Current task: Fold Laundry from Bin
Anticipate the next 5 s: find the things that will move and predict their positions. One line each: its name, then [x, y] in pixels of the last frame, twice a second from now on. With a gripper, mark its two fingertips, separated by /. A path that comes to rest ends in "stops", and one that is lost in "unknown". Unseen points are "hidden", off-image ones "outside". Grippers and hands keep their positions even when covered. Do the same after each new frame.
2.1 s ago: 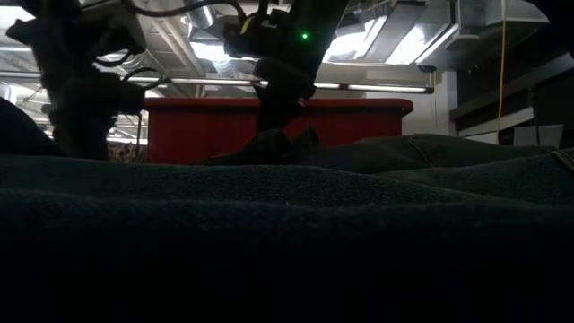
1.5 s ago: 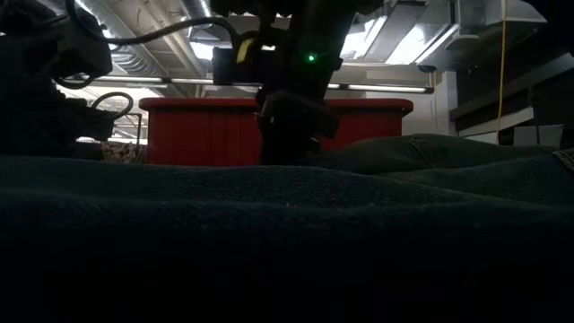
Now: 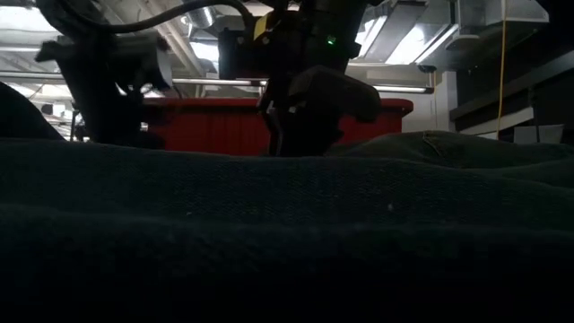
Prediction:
left gripper: [143, 187]/[136, 182] [139, 184]/[133, 179] [139, 184]/[133, 179] [139, 184]/[133, 179] [139, 184]/[133, 179] [127, 182]/[121, 178] [112, 181]/[106, 177] [101, 182]/[95, 178] [108, 182]/[102, 178] [122, 172]/[116, 169] [123, 148]/[117, 144]
right gripper: [278, 187]/[287, 188] [234, 138]/[243, 142] [149, 87]/[160, 95] [114, 136]/[128, 146] [98, 172]/[113, 184] [94, 175]/[107, 186] [95, 170]/[105, 179] [95, 167]/[103, 175] [95, 169]/[103, 177] [89, 167]/[97, 174] [70, 146]/[79, 154]

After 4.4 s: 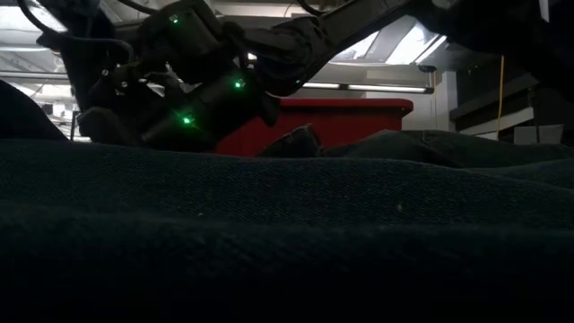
left gripper: [121, 179]/[115, 176] [126, 144]/[120, 140] [112, 166]/[106, 161] [74, 172]/[67, 168] [39, 179]/[32, 175] [25, 185]/[18, 180] [23, 185]/[17, 180] [35, 172]/[28, 168] [77, 181]/[71, 176] [103, 197]/[97, 193] [108, 161]/[102, 157]
right gripper: [94, 172]/[102, 179] [68, 144]/[77, 152] [76, 154]/[85, 162] [76, 153]/[85, 161] [88, 154]/[97, 162] [153, 168]/[162, 173] [224, 186]/[234, 190] [218, 148]/[228, 155] [252, 160]/[263, 164] [283, 190]/[291, 193] [268, 147]/[278, 153]

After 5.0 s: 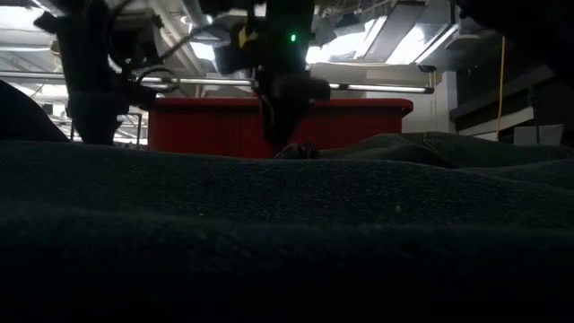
left gripper: [108, 161]/[102, 157] [115, 151]/[108, 147] [95, 169]/[90, 163] [94, 178]/[89, 171] [97, 184]/[92, 178] [92, 179]/[89, 175] [77, 139]/[73, 136] [101, 89]/[96, 87] [134, 58]/[129, 57] outside outside
right gripper: [268, 147]/[278, 153] [302, 84]/[319, 92] [378, 84]/[399, 90] [408, 102]/[425, 107] [406, 133]/[422, 138] [390, 122]/[407, 125] [381, 116]/[398, 119] [373, 106]/[385, 109] [368, 77]/[373, 81] [376, 31]/[381, 35] [382, 24]/[389, 28]

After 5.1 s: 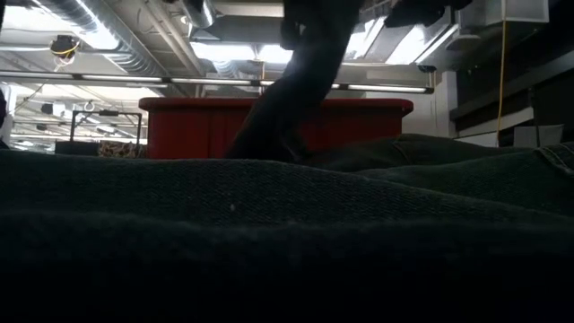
dark blue jeans: [291, 223] [297, 220] [303, 221] [301, 227] stops
left gripper: outside outside outside [512, 68]/[506, 74] [513, 55]/[503, 77] [519, 27]/[503, 56] [476, 39]/[462, 59] [400, 81]/[393, 91] [404, 72]/[395, 84] [405, 65]/[396, 77] [410, 56]/[399, 70]
right gripper: [384, 22]/[390, 26] [386, 6]/[395, 9] outside outside outside outside outside [473, 9]/[472, 39] [509, 88]/[524, 84] [522, 102]/[539, 100] [531, 112]/[541, 112]

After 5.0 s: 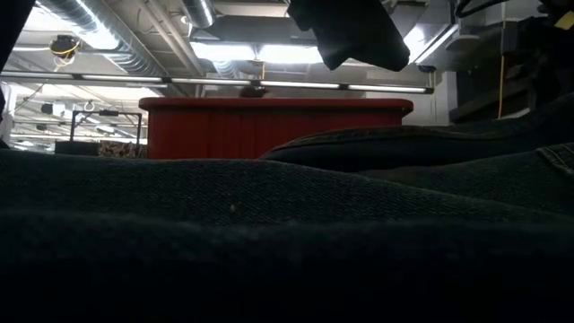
left gripper: [410, 56]/[399, 70] [417, 46]/[407, 63] [420, 44]/[409, 62] [412, 63]/[402, 76] [341, 93]/[333, 104] [318, 134]/[310, 140] [296, 174]/[288, 177] [336, 111]/[328, 120] [343, 167]/[335, 172] [318, 179]/[309, 183] [305, 161]/[297, 166]
right gripper: [531, 112]/[541, 112] [519, 95]/[529, 95] [522, 107]/[535, 105] [525, 70]/[544, 76] [469, 63]/[493, 65] [451, 90]/[473, 93] [432, 118]/[453, 121] [504, 104]/[534, 112] [520, 136]/[535, 140] [489, 130]/[506, 136] [461, 103]/[477, 111]

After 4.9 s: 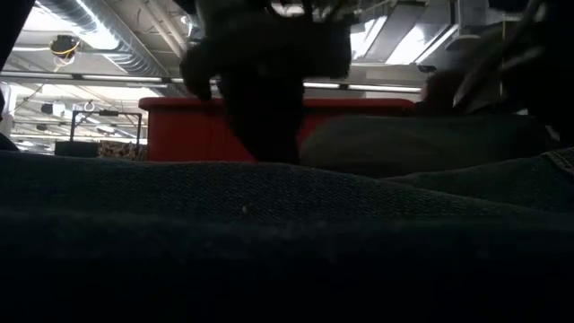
left gripper: [299, 176]/[290, 179] [331, 104]/[324, 112] [346, 121]/[338, 127] [333, 152]/[325, 154] [339, 126]/[332, 131] [350, 104]/[343, 111] [343, 163]/[336, 166] [295, 103]/[289, 108] outside outside outside
right gripper: [453, 105]/[466, 113] [491, 96]/[522, 100] [504, 123]/[531, 129] [510, 163]/[535, 166] [515, 149]/[539, 151] [530, 127]/[554, 130] [539, 118]/[565, 127] [531, 77]/[554, 86] [502, 55]/[518, 63] [467, 39]/[475, 46] [467, 39]/[475, 46]

